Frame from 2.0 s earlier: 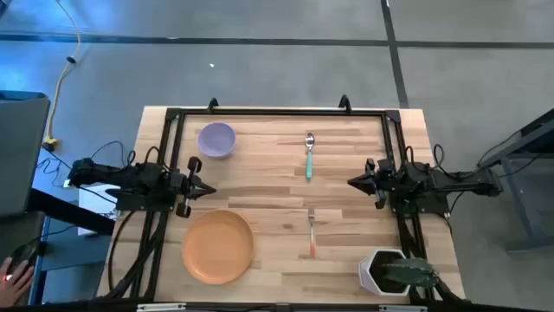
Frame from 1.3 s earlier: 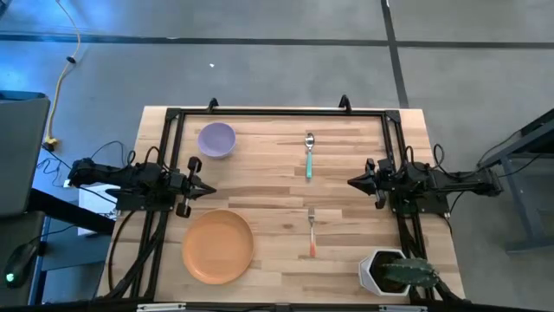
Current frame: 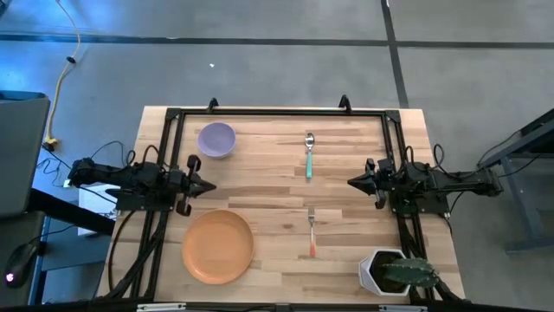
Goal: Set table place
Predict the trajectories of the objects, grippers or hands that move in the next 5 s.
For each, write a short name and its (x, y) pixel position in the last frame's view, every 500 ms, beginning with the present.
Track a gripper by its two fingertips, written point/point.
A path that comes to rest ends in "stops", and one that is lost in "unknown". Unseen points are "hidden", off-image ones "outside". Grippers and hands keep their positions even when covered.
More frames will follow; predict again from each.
robot's left gripper: (216, 186)/(216, 186) (216, 171)/(216, 171) (216, 169)/(216, 169) (216, 169)/(216, 169) (216, 172)/(216, 172) (217, 175)/(217, 175) stops
robot's right gripper: (348, 182)/(348, 182) (348, 181)/(348, 180) (357, 153)/(357, 153) (349, 142)/(349, 142) (334, 161)/(334, 161) (318, 211)/(319, 211) (310, 228)/(318, 227) (308, 232)/(316, 231) (306, 231)/(313, 231) (309, 230)/(309, 230) (315, 214)/(315, 214)

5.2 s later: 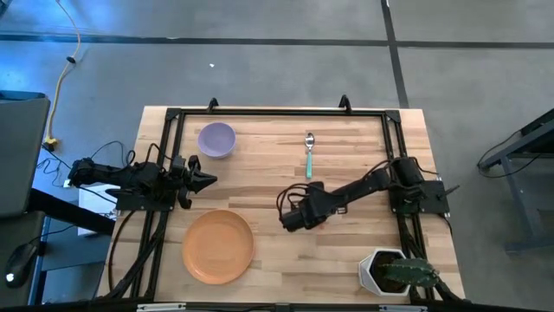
robot's left gripper: (217, 179)/(217, 179) (217, 179)/(217, 179) (217, 177)/(217, 177) (217, 177)/(217, 177) (217, 177)/(217, 177) (217, 177)/(217, 177) (217, 177)/(217, 177) (216, 184)/(216, 184) (222, 193)/(221, 198) (223, 208)/(224, 215) (226, 210)/(227, 216)
robot's right gripper: (319, 204)/(319, 204) (315, 202)/(315, 202) (323, 199)/(323, 199) (319, 207)/(319, 207) (320, 208)/(320, 208) (319, 208)/(321, 208) (313, 200)/(317, 200) (278, 191)/(281, 189) (283, 182)/(287, 180) (305, 176)/(308, 173) (317, 166)/(320, 163)

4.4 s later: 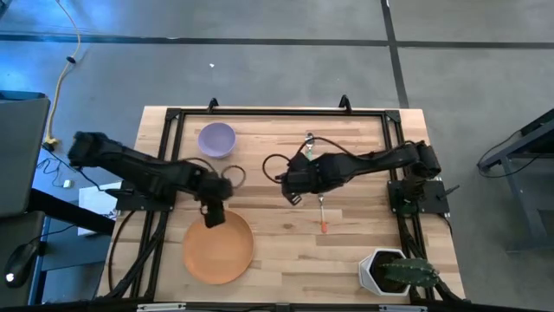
orange plate: (218, 247) (221, 242) (223, 239) (223, 239) (223, 239) (223, 239) (225, 239) (239, 233) (250, 221) (252, 214) (248, 217)
robot's left gripper: (223, 205)/(224, 211) (223, 211)/(224, 217) (224, 198)/(226, 205) (216, 200)/(218, 206) (213, 201)/(216, 207) (216, 201)/(218, 207) (214, 208)/(215, 212) (225, 205)/(225, 205) (239, 185)/(239, 185) stops
robot's right gripper: (300, 178)/(303, 176) (316, 167)/(319, 164) (317, 166)/(320, 163) (317, 166)/(320, 163) (315, 166)/(318, 163) (315, 166)/(318, 163) (315, 165)/(318, 162) (316, 163)/(319, 160) (307, 179)/(310, 176) (290, 185)/(293, 182) (321, 174)/(325, 171)

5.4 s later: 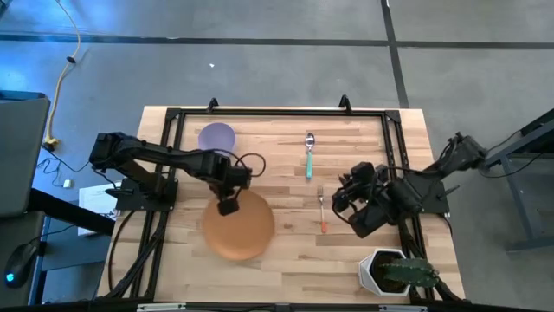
orange plate: (238, 224) (237, 245) (262, 233) (274, 202) (270, 207) stops
robot's left gripper: (228, 192)/(228, 192) (227, 214)/(227, 214) (246, 202)/(246, 202) (253, 179)/(253, 179) (250, 185)/(250, 185) (251, 185)/(251, 185) stops

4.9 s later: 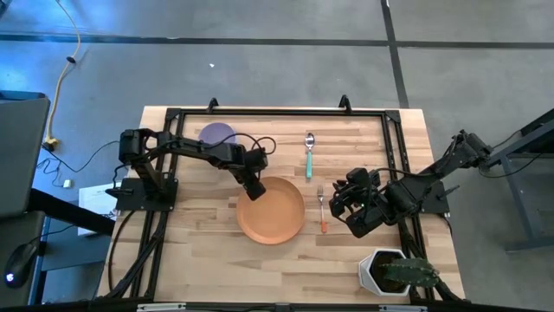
purple bowl: (216, 140) (216, 140) (216, 140) (216, 140) (216, 140) (216, 140) (220, 141) (240, 164) (260, 188) (271, 201) (273, 203)
robot's left gripper: (254, 184)/(255, 186) (255, 177)/(257, 181) (233, 157)/(236, 162) (222, 146)/(227, 153) (221, 155)/(225, 162) (223, 157)/(224, 158) (229, 157)/(229, 157) (252, 186)/(252, 186) (267, 216)/(267, 216) (278, 224)/(278, 224) (267, 224)/(267, 224)
robot's right gripper: (333, 184)/(336, 182) (333, 186)/(336, 184) (333, 186)/(336, 184) (332, 183)/(335, 181) (331, 183)/(334, 181) (330, 183)/(333, 181) (330, 183)/(333, 181) (332, 181)/(335, 179) (329, 169)/(332, 166) stops

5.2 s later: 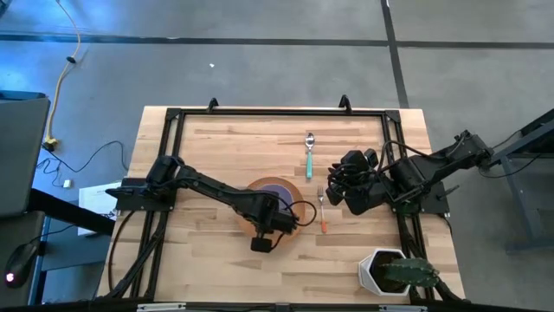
robot's left gripper: (269, 225)/(269, 225) (268, 226)/(268, 226) (267, 225)/(266, 229) (272, 211)/(270, 220) (254, 184)/(256, 193) (225, 186)/(230, 193) (214, 183)/(217, 191) (208, 178)/(211, 186) (206, 173)/(209, 182) stops
robot's right gripper: (329, 169)/(331, 166) (328, 169)/(331, 166) (328, 169)/(331, 166) (328, 169)/(331, 166) (328, 170)/(331, 167) (326, 160)/(329, 158) (299, 163)/(303, 161) (300, 156)/(307, 154) (302, 159)/(310, 158) stops

